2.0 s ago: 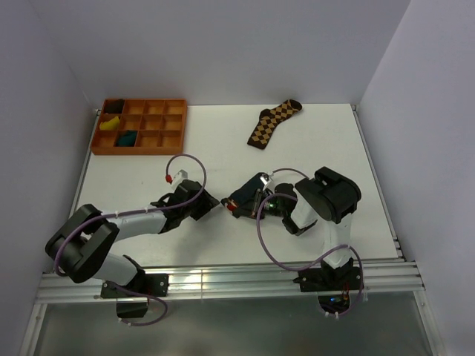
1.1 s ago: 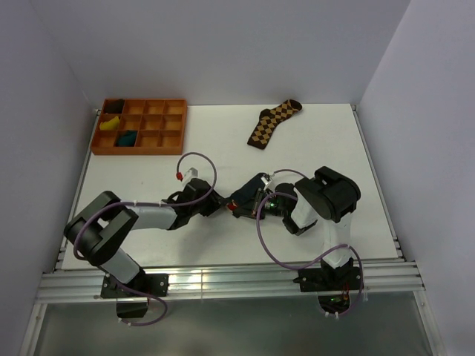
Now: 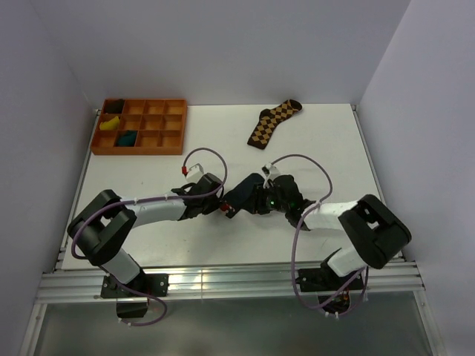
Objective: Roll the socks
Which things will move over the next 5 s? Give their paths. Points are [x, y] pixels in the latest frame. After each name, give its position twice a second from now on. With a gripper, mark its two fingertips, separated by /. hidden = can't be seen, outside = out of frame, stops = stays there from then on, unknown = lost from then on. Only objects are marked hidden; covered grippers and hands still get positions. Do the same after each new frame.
robot's left gripper: [219, 203]/[219, 203] [216, 205]/[216, 205] [215, 206]/[215, 206] [216, 206]/[216, 206] [216, 206]/[217, 206] [207, 211]/[217, 203] [217, 207]/[226, 199] [224, 206]/[231, 199] [230, 203]/[232, 202] [228, 204]/[230, 203] [226, 205]/[228, 204]
robot's right gripper: [240, 206]/[246, 205] [226, 217]/[235, 208] [219, 218]/[229, 208] [220, 220]/[226, 214] [224, 216]/[224, 216] [231, 212]/[231, 212] [236, 212]/[237, 211] [237, 212]/[238, 212] [238, 212]/[239, 212] [248, 188]/[255, 188] [252, 183]/[259, 184]

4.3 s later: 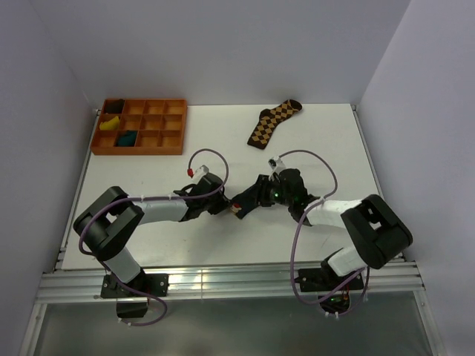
robot's right gripper: [242, 197]/[248, 197] [255, 188]/[262, 190] [249, 180]/[257, 181] [250, 182]/[258, 182] [241, 205]/[249, 200] [232, 221]/[240, 213] [227, 217]/[236, 208] [228, 218]/[236, 209] [231, 214]/[240, 205] [232, 216]/[240, 209] [234, 212]/[237, 210]

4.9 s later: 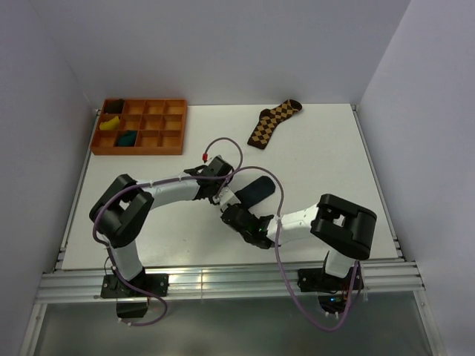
robot's left gripper: [228, 202]/[231, 201] [212, 206]/[226, 197] [211, 200]/[223, 190] [216, 202]/[227, 194] [221, 203]/[231, 195] [225, 201]/[234, 195] [230, 198]/[230, 198] [225, 198]/[225, 198] [225, 200]/[225, 200] [225, 200]/[225, 200] [220, 200]/[226, 198]
robot's right gripper: [234, 212]/[237, 210] [233, 209]/[235, 207] [236, 208]/[237, 208] [239, 208]/[240, 208] [237, 207]/[239, 208] [238, 207]/[239, 207] [239, 205]/[242, 206] [234, 206]/[242, 201] [228, 212]/[237, 204] [229, 210]/[231, 208] [229, 208]/[229, 208]

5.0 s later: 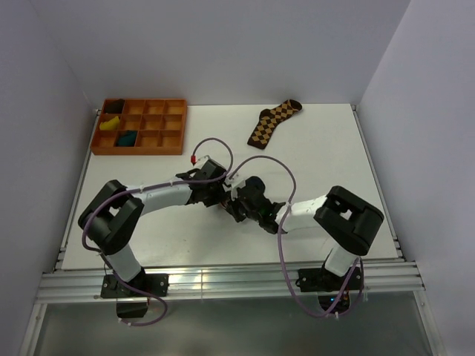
navy sock with red pattern: [243, 194] [242, 194] [242, 194] [242, 193] [242, 193] [242, 192] [241, 194] [241, 195] [241, 195] [238, 197] [232, 198]
robot's left gripper: [219, 201]/[226, 198] [208, 200]/[222, 192] [214, 202]/[226, 195] [217, 204]/[227, 196] [220, 201]/[225, 197] [224, 199]/[226, 198] [223, 200]/[226, 199] [224, 201]/[226, 200] [223, 201]/[226, 200] [211, 204]/[225, 197] [197, 203]/[211, 192]
robot's right gripper: [229, 208]/[229, 208] [232, 208]/[232, 208] [232, 208]/[233, 208] [233, 208]/[234, 208] [234, 208]/[234, 208] [236, 209]/[244, 207] [231, 208]/[241, 199] [225, 215]/[234, 204] [230, 211]/[233, 207] [226, 213]/[229, 210] [220, 215]/[223, 212]

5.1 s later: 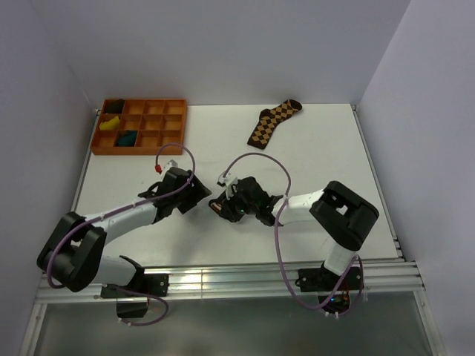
robot's left gripper: [196, 203]/[210, 192] [198, 206]/[210, 196] [203, 209]/[215, 200] [207, 206]/[216, 198] [215, 204]/[219, 201] [218, 203]/[220, 201] [217, 202]/[220, 201] [218, 202]/[220, 201] [219, 203]/[222, 201] [218, 202]/[221, 201] [203, 202]/[216, 193]
robot's right gripper: [220, 215]/[223, 212] [220, 211]/[222, 210] [221, 210]/[223, 210] [222, 210]/[223, 210] [222, 211]/[224, 211] [227, 208]/[231, 207] [229, 209]/[239, 201] [224, 218]/[235, 206] [222, 217]/[230, 207] [225, 213]/[228, 209] [222, 210]/[225, 208]

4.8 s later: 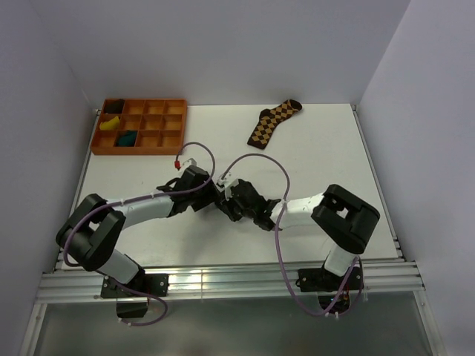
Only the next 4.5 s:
robot's left gripper: [209, 202]/[222, 195] [199, 204]/[211, 195] [201, 207]/[211, 199] [204, 205]/[209, 200] [211, 202]/[214, 200] [212, 201]/[216, 200] [212, 202]/[216, 200] [213, 202]/[216, 200] [207, 202]/[219, 196] [197, 203]/[212, 193]
robot's right gripper: [224, 211]/[227, 207] [217, 210]/[220, 208] [216, 211]/[219, 210] [216, 213]/[218, 212] [220, 212]/[225, 210] [221, 209]/[231, 199] [217, 219]/[226, 206] [220, 215]/[226, 207] [223, 212]/[223, 211] [221, 210]/[222, 209]

